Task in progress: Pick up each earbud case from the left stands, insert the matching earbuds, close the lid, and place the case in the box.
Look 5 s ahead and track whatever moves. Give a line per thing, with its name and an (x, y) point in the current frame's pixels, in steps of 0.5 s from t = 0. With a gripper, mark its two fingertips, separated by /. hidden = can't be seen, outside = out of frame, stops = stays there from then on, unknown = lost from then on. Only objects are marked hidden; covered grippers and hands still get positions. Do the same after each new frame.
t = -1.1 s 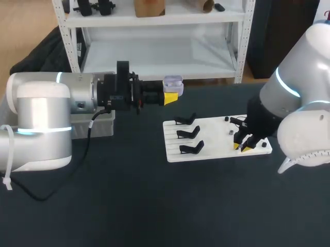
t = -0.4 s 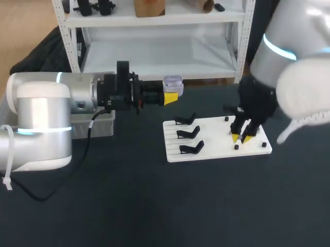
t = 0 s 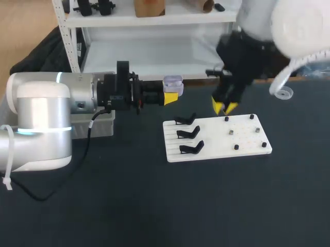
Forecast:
lavender earbud: (221, 114) (196, 90) (172, 85) (171, 84) (172, 84) (172, 85) stops
robot's right gripper: (218, 111)/(224, 111) (192, 88)/(198, 87) (168, 84)/(173, 82) (168, 82)/(173, 81) (169, 82)/(173, 80) (170, 85)/(174, 83) (169, 87)/(173, 85) (165, 86)/(174, 82) (160, 66)/(171, 63) (172, 71)/(182, 70) (175, 78)/(184, 76)

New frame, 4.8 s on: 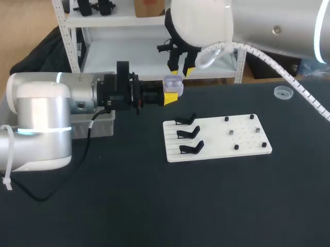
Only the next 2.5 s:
lavender earbud case: (173, 86) (173, 89) (164, 77) (102, 71) (53, 70) (59, 85)
robot's left gripper: (176, 90)/(177, 95) (176, 90)/(177, 95) (168, 78)/(169, 84) (104, 59)/(106, 65) (52, 72)/(53, 77) (62, 91)/(63, 95)
robot's right gripper: (177, 76)/(185, 75) (176, 80)/(185, 78) (196, 76)/(210, 79) (204, 94)/(233, 109) (204, 97)/(234, 112) (204, 97)/(234, 112)

